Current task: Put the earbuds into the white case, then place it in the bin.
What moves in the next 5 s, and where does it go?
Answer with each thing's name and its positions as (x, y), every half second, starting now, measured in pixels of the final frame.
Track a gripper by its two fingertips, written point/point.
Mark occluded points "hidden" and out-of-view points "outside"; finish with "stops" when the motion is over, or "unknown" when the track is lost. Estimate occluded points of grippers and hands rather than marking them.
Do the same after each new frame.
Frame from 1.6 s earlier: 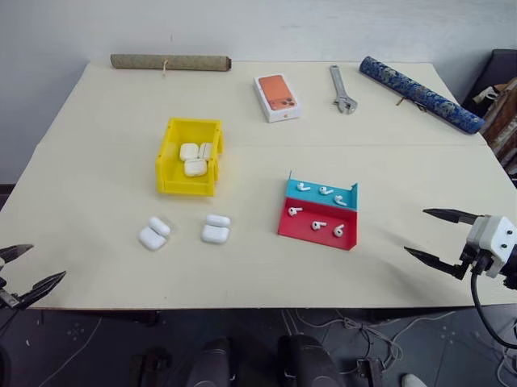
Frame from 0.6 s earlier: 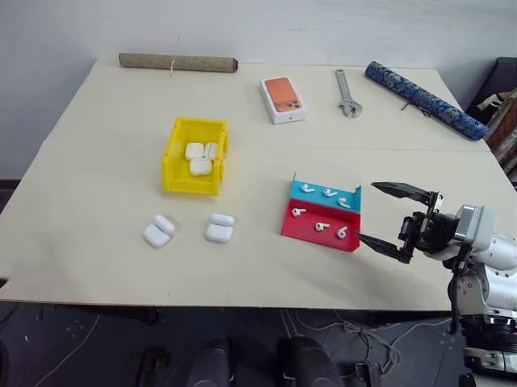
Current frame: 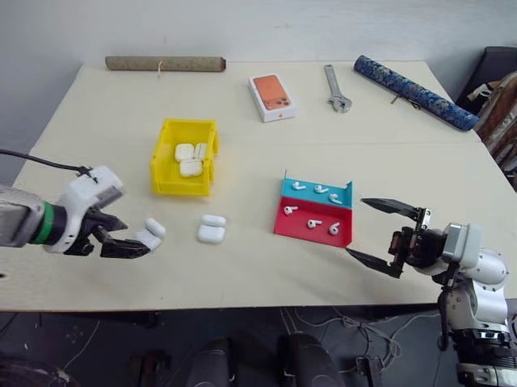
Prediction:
white earbud case: (150, 235) (154, 233) (158, 232) (159, 228) (173, 221) (249, 235) (260, 232) (257, 236) (255, 241) (252, 245) (252, 246)
white earbud: (313, 223) (315, 224) (317, 224) (317, 224) (317, 223) (326, 226) (322, 225) stops
white earbud: (321, 189) (323, 190) (325, 190) (325, 190) (324, 190) (334, 193) (328, 192) hidden hidden hidden (326, 192)
left gripper: (128, 227)/(151, 250) (137, 228)/(158, 248) (145, 229)/(165, 246) (149, 227)/(168, 243) (167, 218)/(184, 238) (243, 222)/(263, 259) (255, 220)/(275, 255) (252, 226)/(271, 257) (250, 230)/(269, 261) (247, 235)/(266, 264) (246, 235)/(266, 265)
right gripper: (360, 200)/(345, 248) (355, 198)/(338, 248) (350, 197)/(331, 247) (346, 194)/(326, 246) (353, 190)/(333, 241) (385, 200)/(367, 239) (364, 211)/(362, 246) (345, 216)/(347, 241) (333, 217)/(335, 238) (321, 218)/(322, 234) (318, 219)/(320, 233)

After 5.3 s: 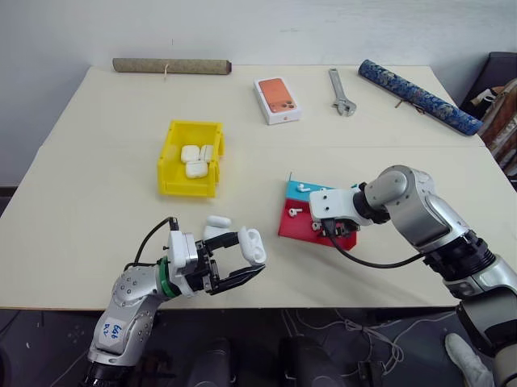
white earbud case: (252, 246) (250, 248) (251, 219) (263, 208) (265, 210) (266, 211) (267, 214) (267, 220) (269, 226) (259, 228) (237, 233)
white earbud: (319, 226) (320, 227) (320, 174) (281, 176) (268, 187) (273, 193) (275, 202) (274, 210) (274, 216) (265, 218) (242, 224)
left gripper: (246, 235)/(266, 265) (245, 237)/(264, 266) (246, 210)/(268, 242) (258, 201)/(278, 236) (259, 202)/(279, 236) (259, 205)/(279, 238) (261, 209)/(280, 240) (262, 214)/(280, 246) (264, 219)/(281, 252) (254, 219)/(273, 255) (233, 225)/(251, 256)
right gripper: (318, 220)/(319, 232) (319, 224)/(320, 231) (313, 167)/(311, 181) (274, 165)/(271, 184) (261, 177)/(258, 195) (266, 183)/(264, 201) (271, 193)/(268, 210) (269, 200)/(268, 217) (273, 191)/(271, 226) (338, 193)/(331, 243) (451, 208)/(425, 232)

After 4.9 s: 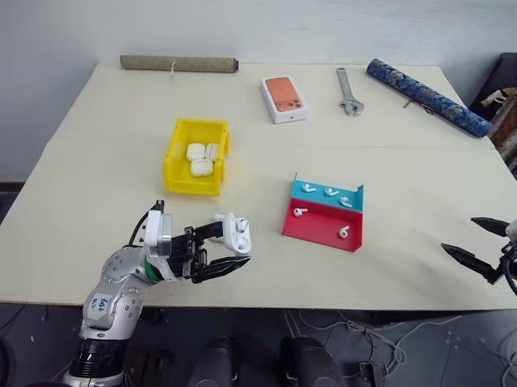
white earbud case: (237, 235) (241, 227) (245, 227) (248, 228) (248, 228) (248, 227) (257, 215) (265, 203) (271, 196) (269, 197) (264, 220)
white earbud: (242, 225) (245, 219) (249, 219) (252, 219) (252, 219) (252, 218) (261, 206) (270, 194) (276, 188) (273, 188) (268, 212)
white earbud: (331, 192) (334, 191) (335, 190) (328, 189) (326, 189) (327, 188) (309, 192) (290, 195) (279, 198) (276, 204) (270, 225)
left gripper: (232, 227)/(250, 257) (236, 221)/(255, 251) (241, 222)/(260, 251) (243, 222)/(263, 251) (243, 222)/(263, 251) (243, 221)/(263, 250) (252, 209)/(272, 239) (261, 198)/(280, 228) (267, 192)/(286, 221) (265, 193)/(284, 220) (260, 209)/(273, 239)
right gripper: (471, 219)/(441, 244) (369, 164)/(359, 182) (339, 174)/(335, 193) (328, 179)/(327, 196) (326, 183)/(326, 193) (326, 185)/(326, 192) (307, 188)/(306, 197) (288, 191)/(287, 203) (277, 193)/(274, 207) (278, 191)/(279, 222) (316, 194)/(315, 224)

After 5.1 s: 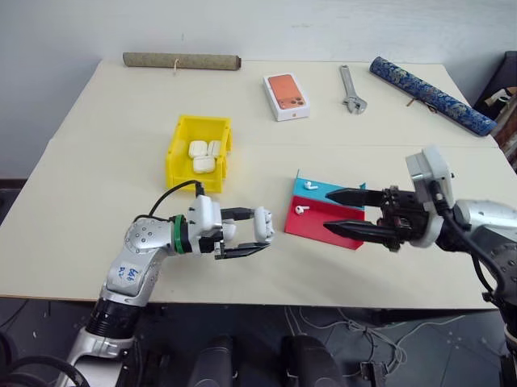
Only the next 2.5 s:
white earbud case: (263, 226) (271, 228) (267, 224) (215, 170) (196, 136) (203, 149)
left gripper: (259, 213)/(270, 244) (266, 215)/(276, 245) (262, 212)/(272, 241) (209, 169)/(225, 184) (189, 135)/(209, 146) (162, 173)/(180, 199)
right gripper: (326, 195)/(323, 224) (282, 214)/(281, 225) (296, 222)/(295, 228) (359, 196)/(339, 221) (382, 181)/(350, 220) (385, 198)/(362, 240)

